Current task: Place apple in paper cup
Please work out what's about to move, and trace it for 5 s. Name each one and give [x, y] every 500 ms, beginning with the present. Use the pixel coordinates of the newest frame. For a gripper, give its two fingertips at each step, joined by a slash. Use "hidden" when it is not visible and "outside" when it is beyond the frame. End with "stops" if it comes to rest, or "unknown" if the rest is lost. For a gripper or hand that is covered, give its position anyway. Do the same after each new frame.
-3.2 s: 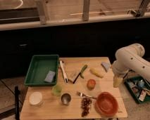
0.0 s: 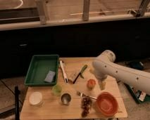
robot's right gripper: [101, 89]/[93, 75] [100, 90]/[91, 76] [98, 90]/[88, 77] [96, 89]/[86, 77] [96, 89]/[85, 78] [95, 90]/[84, 78] [95, 90]/[84, 79] [95, 91]/[84, 80] [95, 91]/[85, 81] [94, 91]/[86, 83] [91, 88]/[87, 85]

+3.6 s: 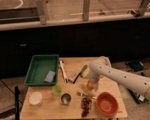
robot's right gripper: [95, 91]/[84, 80] [95, 91]/[85, 81] [94, 90]/[86, 83] [91, 88]/[87, 85] [85, 86]/[83, 85] [89, 90]/[80, 83] [88, 92]/[77, 85] [88, 92]/[78, 86] [92, 93]/[79, 84] [95, 93]/[84, 82] [96, 93]/[87, 82]

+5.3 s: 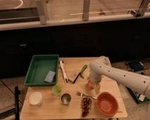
red-yellow apple: [91, 84] [91, 84] [92, 84] [93, 86] [93, 86] [94, 86] [99, 87] [99, 80] [99, 78] stops
robot's right gripper: [97, 94]/[88, 81] [97, 94]/[88, 82] [96, 94]/[88, 83] [97, 94]/[88, 83] [96, 93]/[90, 85] [91, 88]/[89, 85] [88, 88]/[85, 85] [91, 91]/[83, 83] [93, 92]/[82, 81] [102, 89]/[92, 78] [107, 87]/[97, 76]

